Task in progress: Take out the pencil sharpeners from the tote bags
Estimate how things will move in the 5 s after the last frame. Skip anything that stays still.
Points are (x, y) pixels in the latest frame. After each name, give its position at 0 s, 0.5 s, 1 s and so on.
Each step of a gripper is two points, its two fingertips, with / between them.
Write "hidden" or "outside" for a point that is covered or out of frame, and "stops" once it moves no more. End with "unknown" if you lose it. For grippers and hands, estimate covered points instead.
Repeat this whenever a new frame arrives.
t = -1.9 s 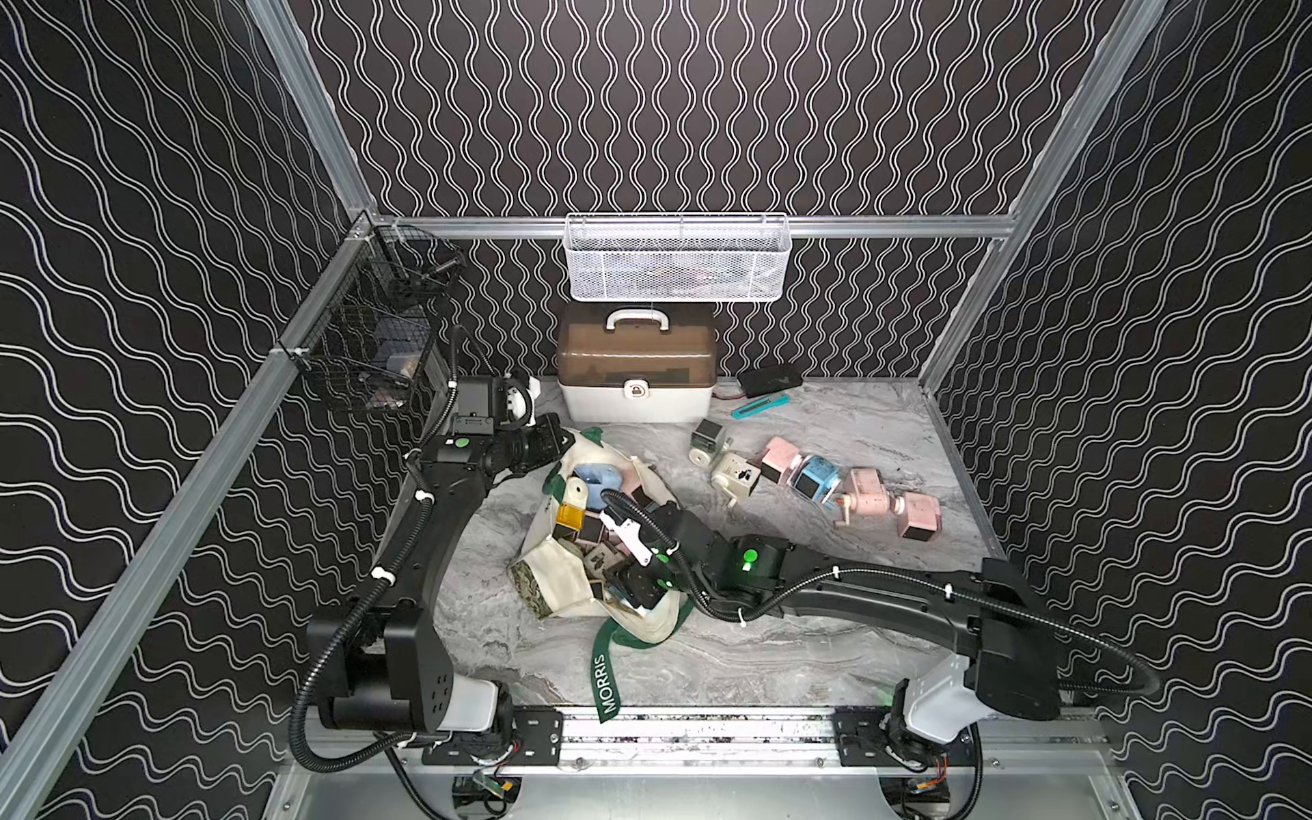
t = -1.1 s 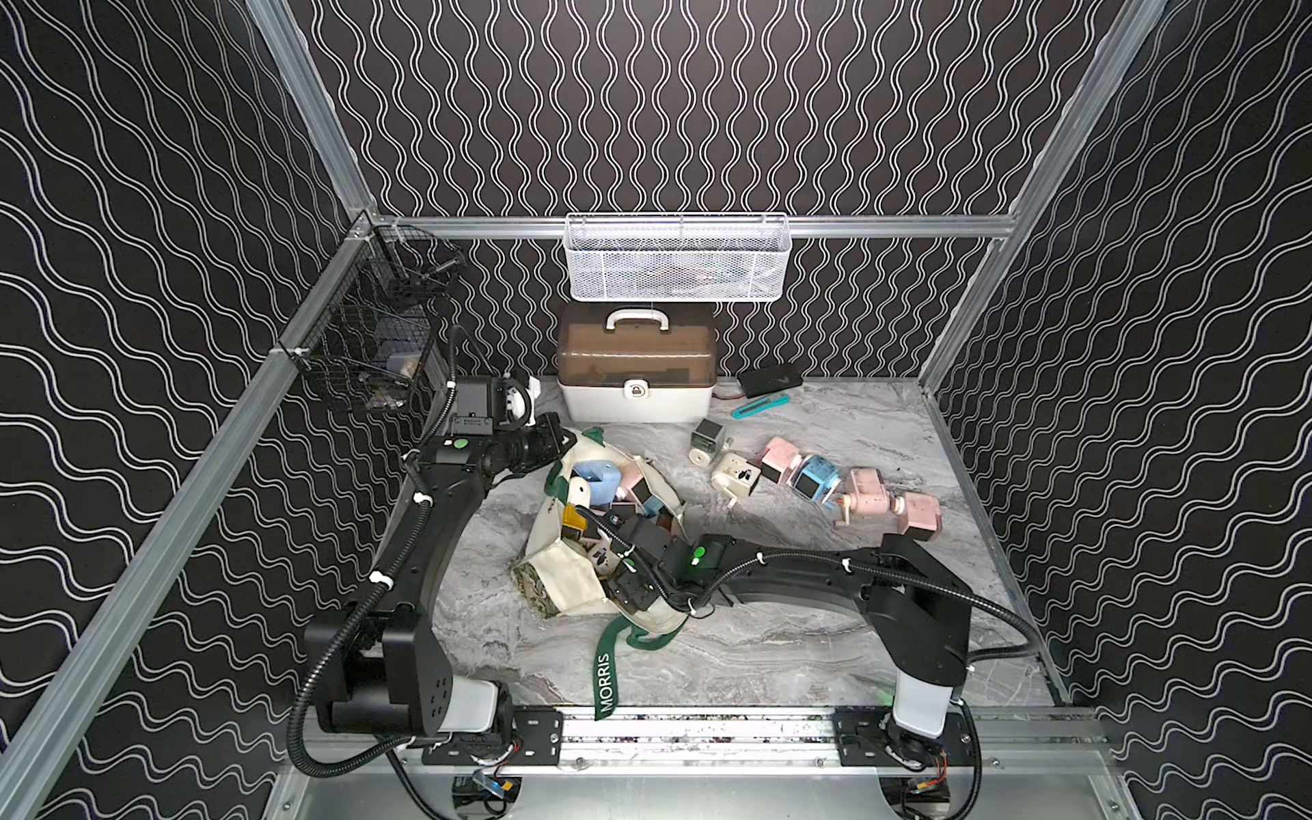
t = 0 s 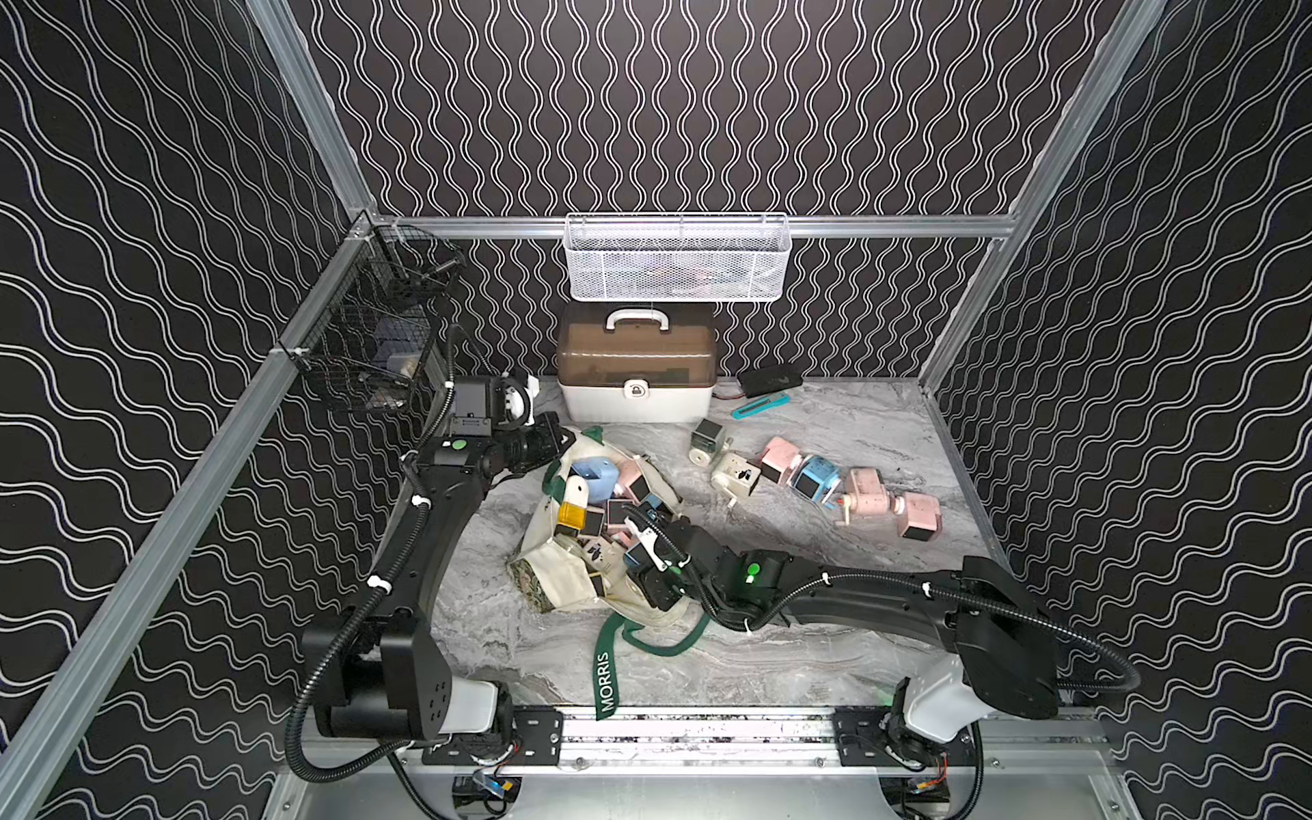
blue pencil sharpener: (638, 558) (664, 549) (732, 500) (740, 490) hidden (701, 498) (703, 496) (703, 498) hidden (705, 502) (705, 502)
robot's right gripper: (630, 572)/(656, 548) (647, 566)/(672, 541) (711, 506)/(741, 494) (730, 485)/(761, 485) (703, 508)/(732, 504) (684, 505)/(718, 501) (694, 495)/(737, 491) (667, 526)/(704, 505) (668, 526)/(670, 525) (626, 570)/(634, 562) (632, 562)/(657, 532)

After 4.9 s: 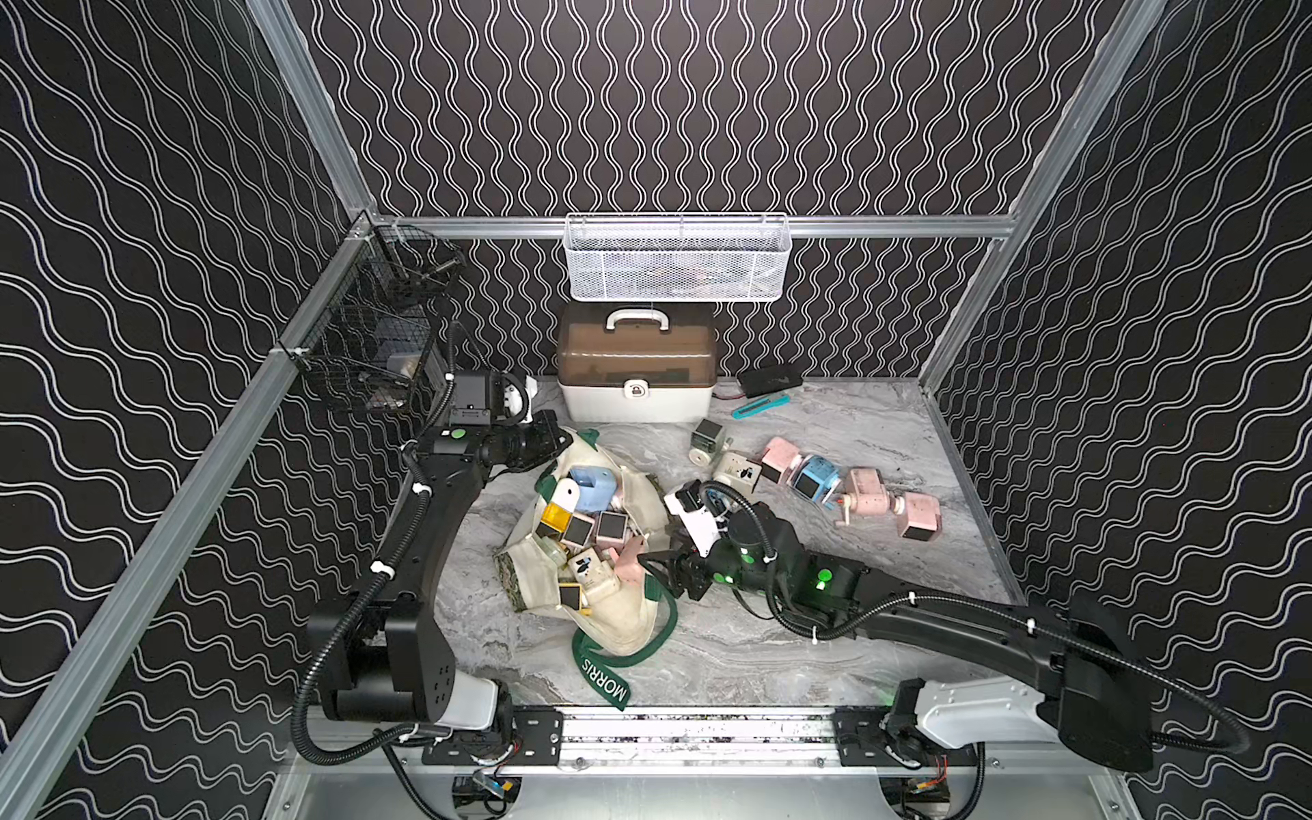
yellow pencil sharpener: (558, 510) (558, 510) (564, 502) (564, 504) hidden hidden hidden (560, 511) (575, 512) (622, 515) (670, 519)
robot's right gripper: (638, 559)/(664, 531) (575, 533)/(608, 513) (561, 519)/(598, 519) (579, 528)/(621, 529) (562, 523)/(602, 528) (560, 501)/(599, 508) (543, 489)/(578, 499) (543, 486)/(562, 493) (563, 495)/(584, 497) (592, 503)/(613, 500) (704, 487)/(729, 484)

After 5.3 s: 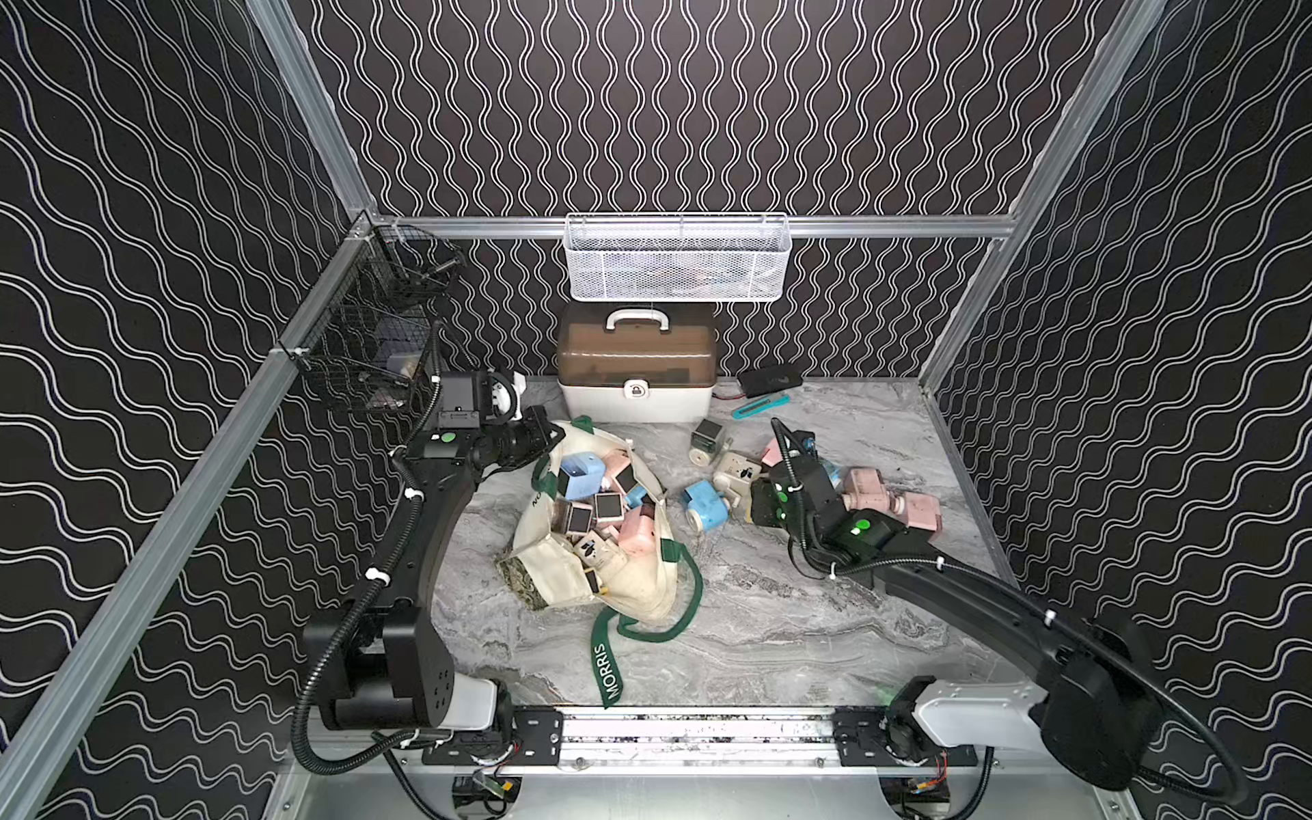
robot's right gripper: (752, 485)/(778, 488) (739, 503)/(764, 504) (724, 502)/(755, 503) (725, 489)/(766, 492) (652, 526)/(687, 504) (602, 559)/(623, 541) (553, 596)/(572, 577) (561, 587)/(590, 556) (586, 551)/(624, 524) (611, 542)/(651, 514) (627, 525)/(669, 502)

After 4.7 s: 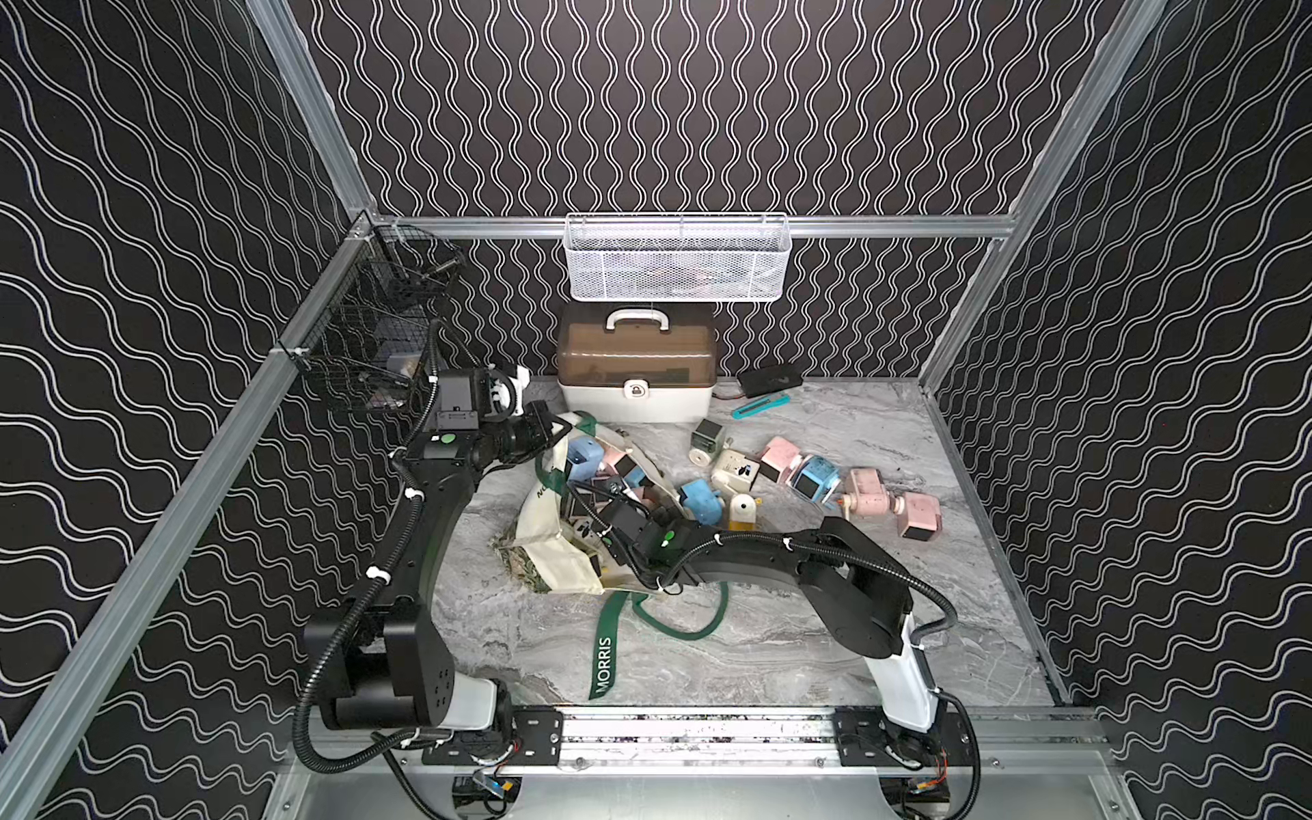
robot's left gripper: (568, 423)/(568, 423) (568, 423)/(568, 423) (566, 423)/(567, 423) (566, 423)/(567, 423) (586, 414)/(586, 414) (608, 422)/(609, 422) (596, 423)/(596, 423) (584, 421)/(585, 421) stops
robot's right gripper: (621, 530)/(662, 505) (623, 528)/(661, 508) (603, 554)/(633, 526) (610, 537)/(643, 516) (548, 584)/(574, 555) (559, 584)/(589, 547) (571, 545)/(607, 522) (569, 510)/(608, 508) (560, 493)/(594, 499) (555, 493)/(582, 499) (550, 494)/(577, 498)

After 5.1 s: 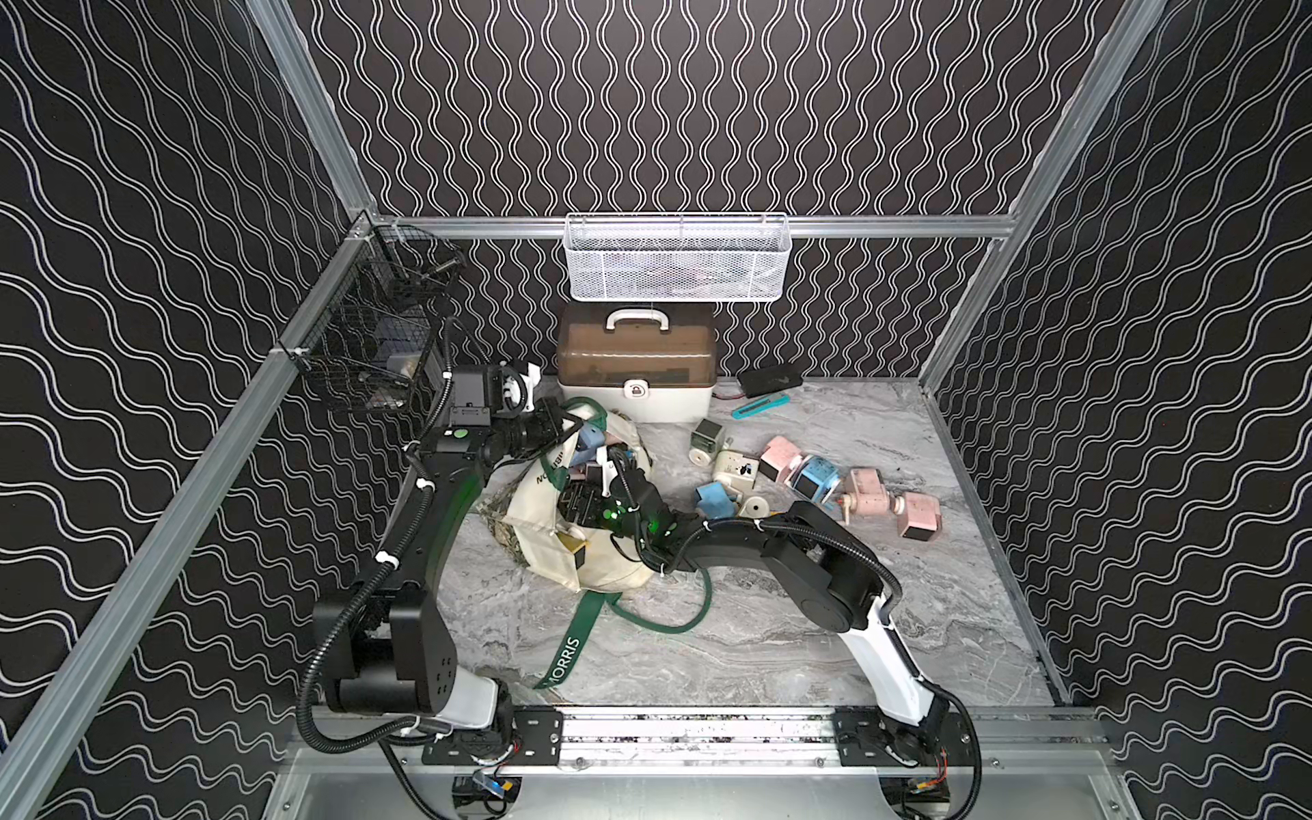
robot's right gripper: (551, 492)/(577, 496) (554, 491)/(574, 492) (568, 495)/(586, 493) (560, 460)/(598, 455) (550, 477)/(582, 476) (568, 506)/(597, 509) (544, 541)/(580, 523) (560, 500)/(593, 490) (546, 490)/(574, 488) (541, 490)/(563, 493) (564, 504)/(584, 502)

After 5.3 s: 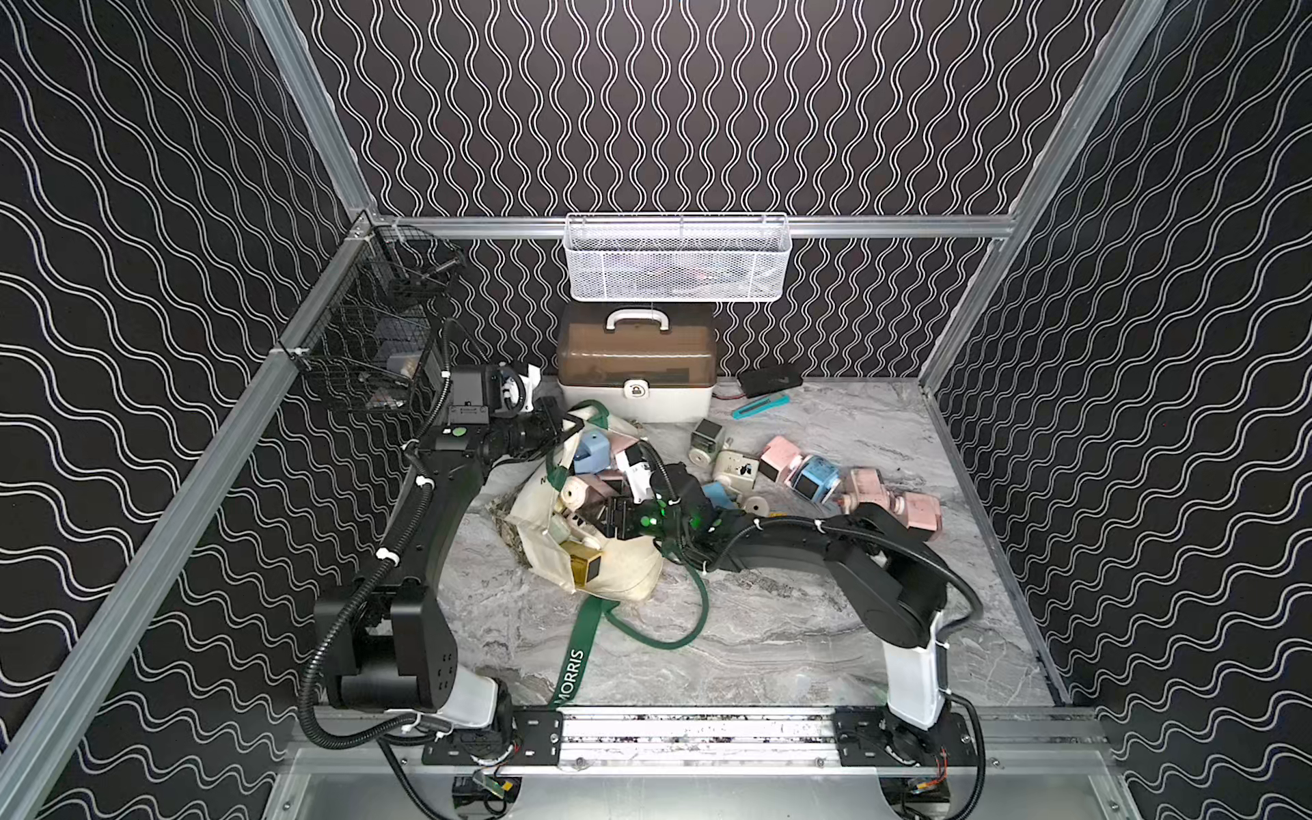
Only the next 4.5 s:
pink pencil sharpener: (588, 496) (621, 523) (740, 502) hidden hidden hidden (795, 521) stops
robot's right gripper: (582, 510)/(603, 506) (615, 543)/(639, 532) (725, 528)/(757, 526) (791, 543)/(824, 551) (780, 540)/(811, 548) (762, 529)/(808, 539) (709, 533)/(754, 529) (610, 570)/(647, 547) (606, 544)/(642, 524) (614, 523)/(655, 507)

